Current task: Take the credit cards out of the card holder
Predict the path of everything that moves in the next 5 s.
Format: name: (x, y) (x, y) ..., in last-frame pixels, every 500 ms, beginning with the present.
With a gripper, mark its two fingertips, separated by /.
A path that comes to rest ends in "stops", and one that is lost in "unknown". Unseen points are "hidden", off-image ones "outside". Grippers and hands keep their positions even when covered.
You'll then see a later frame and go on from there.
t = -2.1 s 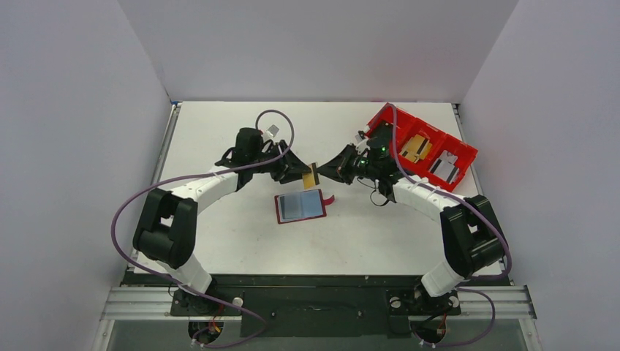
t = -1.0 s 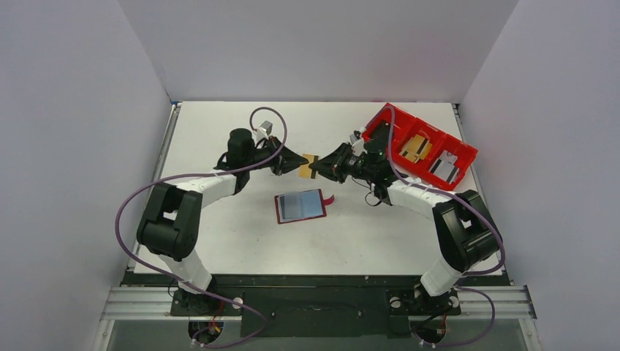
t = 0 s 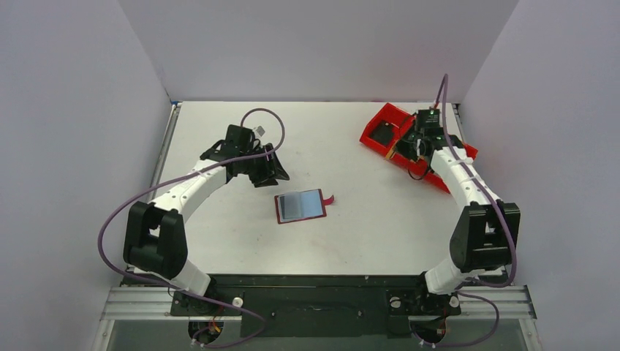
gold credit card: (395, 148) (414, 147) stops
robot's left gripper: (279, 182)/(288, 177) (276, 182)/(285, 178) (274, 183)/(284, 179) (274, 184)/(283, 180) (274, 184)/(283, 180) (272, 184)/(282, 179) (263, 194)/(273, 190) (256, 202)/(266, 197) (254, 205)/(264, 201) (257, 205)/(267, 201) (276, 208)/(285, 203)
robot's right gripper: (390, 147)/(390, 147) (416, 136)/(416, 136) (422, 139)/(422, 139) (427, 139)/(427, 139) (424, 133)/(428, 135) (401, 129)/(408, 133) (324, 177)/(335, 179) (294, 202)/(305, 201) (283, 207)/(295, 205) (291, 206)/(291, 206) (290, 205)/(290, 205)

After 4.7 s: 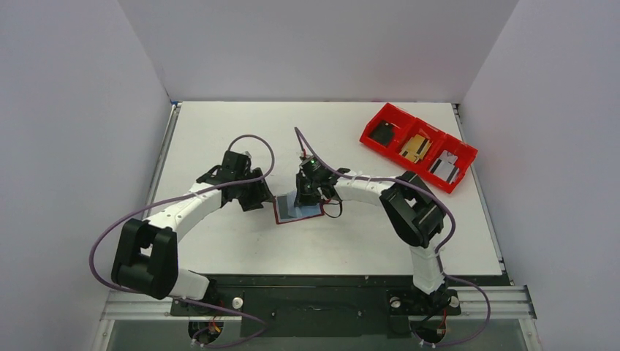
robot's left gripper: (264, 205)/(274, 200) (283, 209)/(288, 206) (289, 206)/(289, 206) (296, 203)/(296, 203) (309, 204)/(315, 202) (313, 201)/(324, 197) (314, 197)/(326, 193) (282, 188)/(294, 182) (260, 203)/(273, 196) (258, 208)/(270, 200) (258, 209)/(270, 202)
robot's right gripper: (291, 206)/(291, 206) (289, 205)/(289, 205) (287, 204)/(291, 205) (300, 194)/(307, 196) (322, 194)/(330, 195) (329, 196)/(336, 198) (330, 195)/(338, 197) (310, 194)/(318, 195) (294, 198)/(302, 198) (293, 203)/(301, 202) (289, 208)/(297, 206)

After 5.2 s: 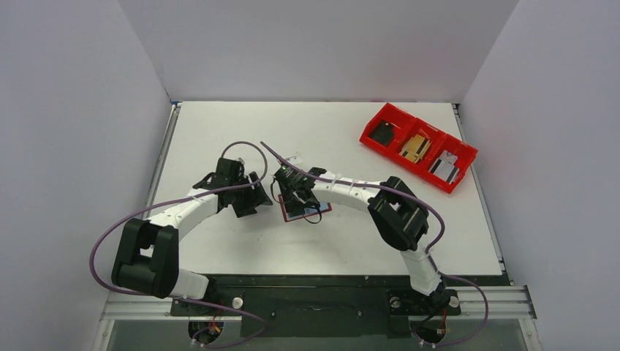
red card holder with blue sleeves: (306, 203) (305, 209) (303, 215) stops
black credit card: (295, 205) (294, 211) (292, 217) stops
robot's left gripper: (258, 210)/(270, 203) (261, 211)/(273, 204) (284, 210)/(284, 210) (284, 211)/(284, 211) (282, 213)/(282, 213) stops

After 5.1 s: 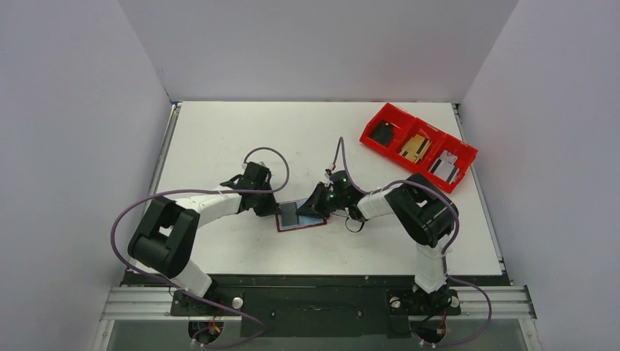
black credit card: (290, 214) (291, 214) (291, 214) (291, 214) (292, 214) (294, 212) (296, 211) (296, 210) (301, 210) stops
robot's right gripper: (294, 213)/(294, 213) (300, 211)/(300, 211) (294, 213)/(296, 214) (294, 213)/(294, 214) (294, 212)/(295, 213) (298, 212)/(298, 212) (300, 210)/(300, 211) (301, 211)/(301, 211) (306, 209)/(306, 209) stops

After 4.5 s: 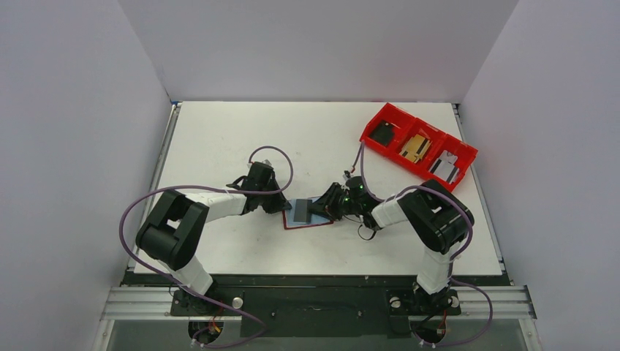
black credit card: (303, 210) (305, 210) (306, 210) (312, 204) (320, 198) (329, 187) (362, 146) (384, 130) stops
robot's left gripper: (290, 209)/(290, 209) (290, 209)/(290, 209) (290, 209)/(290, 209) (290, 208)/(290, 208) (286, 211)/(286, 211) (285, 195)/(292, 193) (284, 194)/(295, 191) (278, 194)/(289, 192) (275, 193)/(286, 191) stops
robot's right gripper: (307, 209)/(309, 211) (303, 208)/(305, 210) (306, 208)/(306, 208) (314, 206)/(314, 206) (321, 204)/(321, 204) (330, 182)/(330, 182) (370, 131)/(370, 131) (384, 120)/(384, 120) (380, 119)/(380, 119) (379, 117)/(383, 122) (388, 116)/(393, 123)

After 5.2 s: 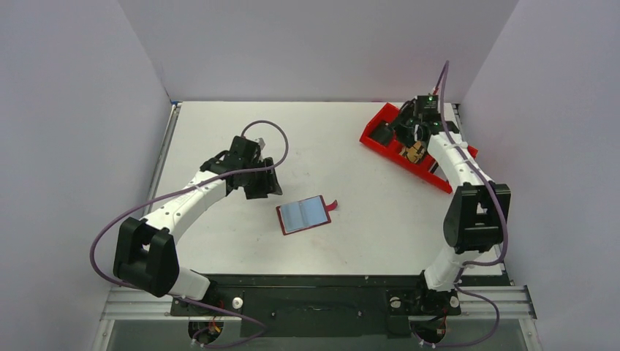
robot's left gripper: (269, 195)/(280, 192) (265, 209)/(276, 205) (255, 213)/(266, 208) (252, 214)/(263, 209) (256, 213)/(267, 208) (266, 216)/(276, 211) (247, 209)/(257, 202) (239, 209)/(249, 202) (250, 212)/(259, 205) (276, 209)/(283, 206) (283, 213)/(285, 211)
robot's right gripper: (383, 126)/(390, 134) (329, 185)/(339, 189) (289, 213)/(300, 213) (285, 217)/(297, 216) (289, 217)/(292, 217) (287, 215)/(290, 215) (280, 218)/(290, 217) (278, 218)/(286, 216) (284, 216)/(284, 216) stops

